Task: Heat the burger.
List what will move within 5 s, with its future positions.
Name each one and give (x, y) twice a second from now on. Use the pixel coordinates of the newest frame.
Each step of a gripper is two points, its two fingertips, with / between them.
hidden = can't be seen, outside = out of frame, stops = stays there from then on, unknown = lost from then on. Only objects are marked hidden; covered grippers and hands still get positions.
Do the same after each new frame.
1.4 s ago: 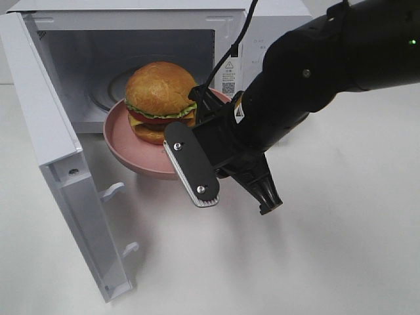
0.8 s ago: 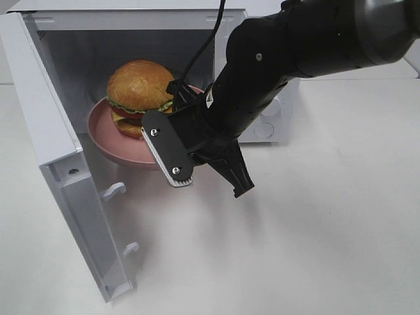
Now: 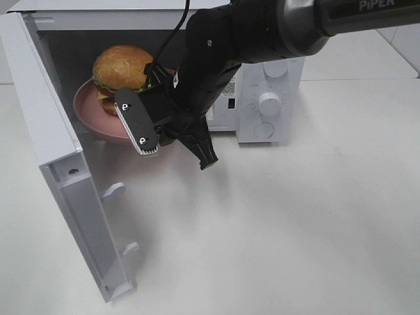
pink plate: (129, 106) (133, 96) (137, 86) (141, 81) (144, 80) stops
burger: (124, 80) (129, 71) (133, 61) (137, 58) (140, 58) stops
right gripper: (161, 127)/(159, 119) (161, 116)/(159, 107) (161, 104)/(160, 96) (162, 99)/(161, 91) (163, 98)/(162, 90) (164, 97)/(163, 89) (163, 99)/(161, 84) (168, 114)/(163, 69) (180, 124)/(174, 66) (197, 136)/(196, 73) (217, 151)/(224, 85)

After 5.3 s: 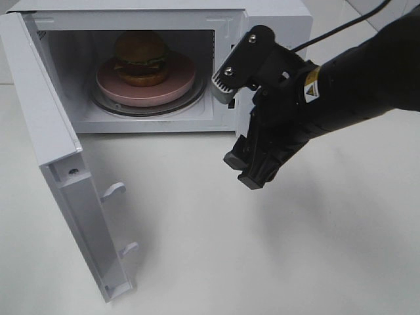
right gripper: (228, 159)/(240, 92) (291, 187)/(309, 147) (354, 206)/(395, 159) outside outside outside outside outside outside outside outside

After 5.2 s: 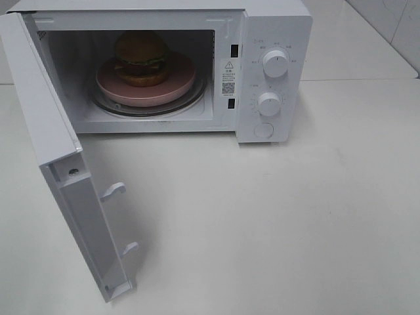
white microwave door: (60, 150) (60, 150) (60, 150) (60, 150) (60, 150) (60, 150) (60, 150) (96, 133) (112, 116) (122, 100) (133, 84)
left gripper: outside outside outside outside outside outside outside (66, 125)/(72, 129) (94, 107)/(100, 110) (129, 85)/(135, 87) (163, 62)/(170, 64)

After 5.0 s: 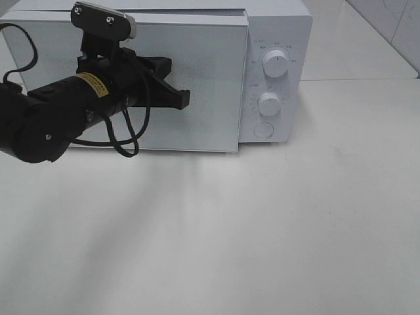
left gripper: (163, 62)/(170, 64) (191, 54)/(198, 56) (183, 52)/(190, 54) (170, 101)/(178, 105) (157, 150)/(167, 156) (77, 150)/(89, 155) (1, 129)/(16, 133) outside outside outside outside

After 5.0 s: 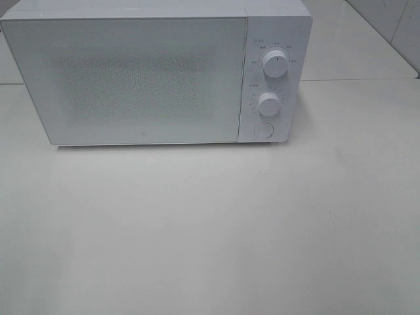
right gripper: outside outside outside outside outside outside (409, 77)/(419, 77) (376, 110)/(416, 109) (331, 135)/(391, 135) (301, 116)/(360, 117) (274, 111)/(327, 112)

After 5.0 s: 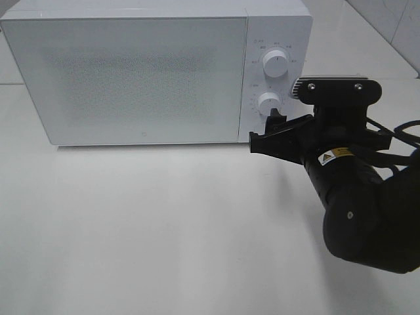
right gripper: (274, 111)/(327, 112) (264, 100)/(314, 101) (257, 97)/(304, 98) (249, 94)/(295, 94) (245, 98)/(290, 98) (251, 100)/(285, 100) (257, 101)/(281, 102) (259, 97)/(280, 108) (267, 93)/(270, 115) (269, 93)/(269, 115) (271, 93)/(267, 115)

